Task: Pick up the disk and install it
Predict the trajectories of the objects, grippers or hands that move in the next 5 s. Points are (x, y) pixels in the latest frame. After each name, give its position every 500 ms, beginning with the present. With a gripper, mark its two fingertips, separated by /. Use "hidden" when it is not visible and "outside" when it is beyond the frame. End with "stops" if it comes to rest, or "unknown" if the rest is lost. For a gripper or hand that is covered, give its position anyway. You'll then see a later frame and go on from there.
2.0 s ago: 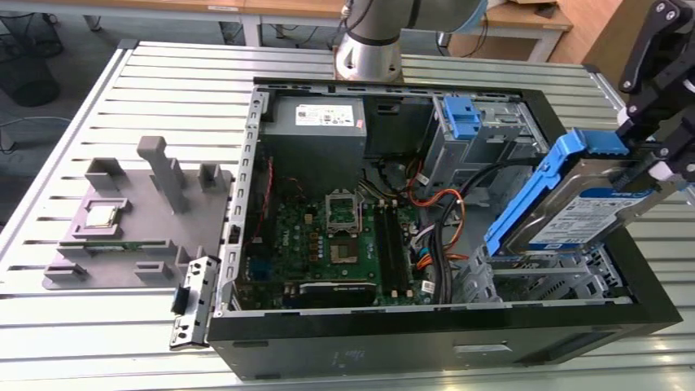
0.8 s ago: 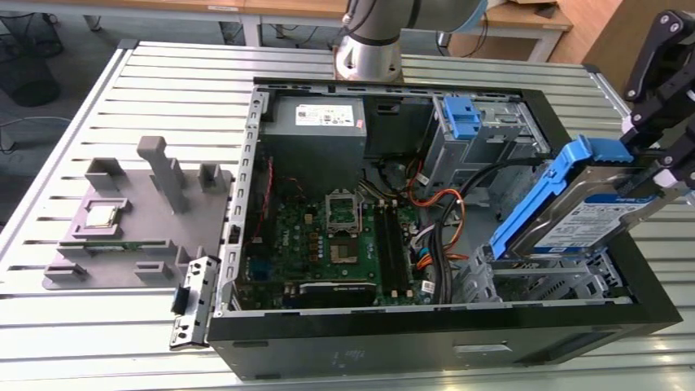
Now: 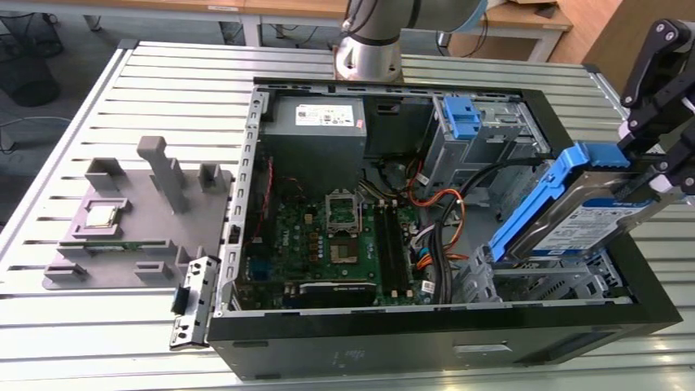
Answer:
hard drive in blue caddy: (580, 206) (577, 207) (575, 207) (574, 208) (573, 210) (570, 212) (567, 215) (564, 218) (559, 222) (556, 226) (553, 228)
gripper: (608, 168)/(622, 194) (605, 169)/(619, 195) (603, 168)/(617, 194) (601, 171)/(615, 196) (601, 171)/(615, 197) (599, 173)/(613, 199) (594, 179)/(607, 204) (591, 182)/(604, 207) (585, 188)/(597, 213) (579, 194)/(590, 219) (576, 197)/(588, 221)

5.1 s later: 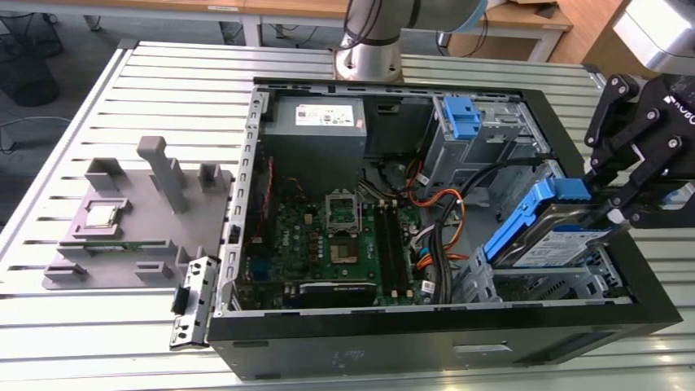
hard drive in blue caddy: (553, 228) (542, 241) (532, 255) (521, 268) stops
gripper: (576, 197)/(588, 221) (574, 192)/(591, 226) (573, 192)/(590, 229) (567, 197)/(583, 234) (561, 203)/(576, 239) (555, 204)/(571, 239) (550, 201)/(566, 236) (549, 198)/(564, 232) stops

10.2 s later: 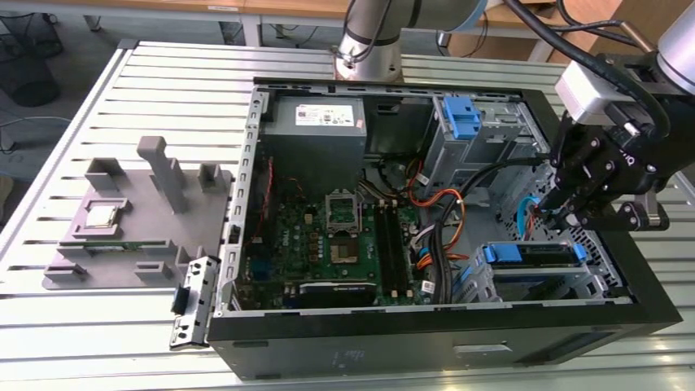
gripper: (545, 206)/(554, 226) (546, 207)/(553, 225) (547, 210)/(552, 221) (547, 211)/(551, 221) (548, 213)/(550, 218) (548, 213)/(550, 218) (548, 214)/(550, 219) (549, 217)/(551, 222) (549, 220)/(552, 225) (547, 225)/(549, 230) (545, 230)/(547, 235)

